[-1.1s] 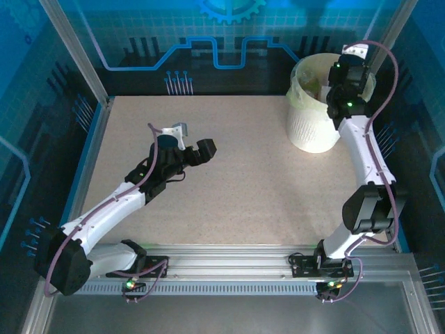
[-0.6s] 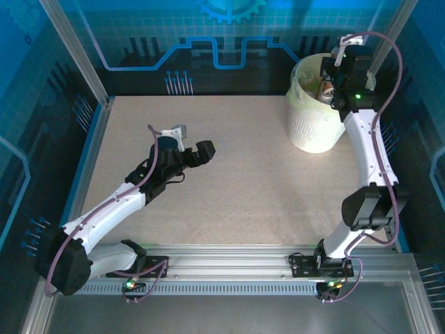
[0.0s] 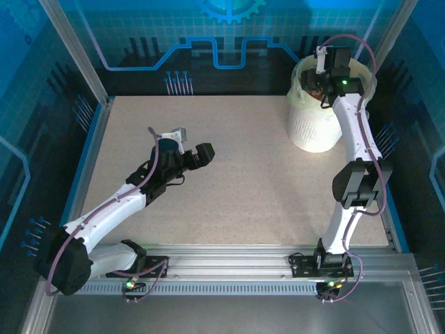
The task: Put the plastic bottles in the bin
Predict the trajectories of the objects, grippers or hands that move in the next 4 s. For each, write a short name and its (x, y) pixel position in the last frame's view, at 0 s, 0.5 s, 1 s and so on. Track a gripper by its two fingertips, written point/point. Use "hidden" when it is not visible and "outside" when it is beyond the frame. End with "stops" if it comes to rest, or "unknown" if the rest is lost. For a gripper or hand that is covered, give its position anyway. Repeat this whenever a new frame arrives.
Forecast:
brown-labeled plastic bottle: (314, 86) (307, 81) stops
robot's left gripper: (188, 149)/(209, 144) (189, 150)/(210, 145) (189, 151)/(210, 145) (186, 153)/(207, 147) (145, 148)/(172, 141) (122, 164)/(148, 158) (134, 163)/(159, 160) (136, 160)/(159, 157) (135, 157)/(159, 154)
robot's right gripper: (309, 74)/(327, 74) (315, 64)/(338, 67) (316, 72)/(335, 73) (319, 73)/(340, 75) (325, 98)/(356, 104) (309, 149)/(334, 155) (297, 158)/(320, 160) (296, 152)/(319, 152) (291, 153)/(314, 152)

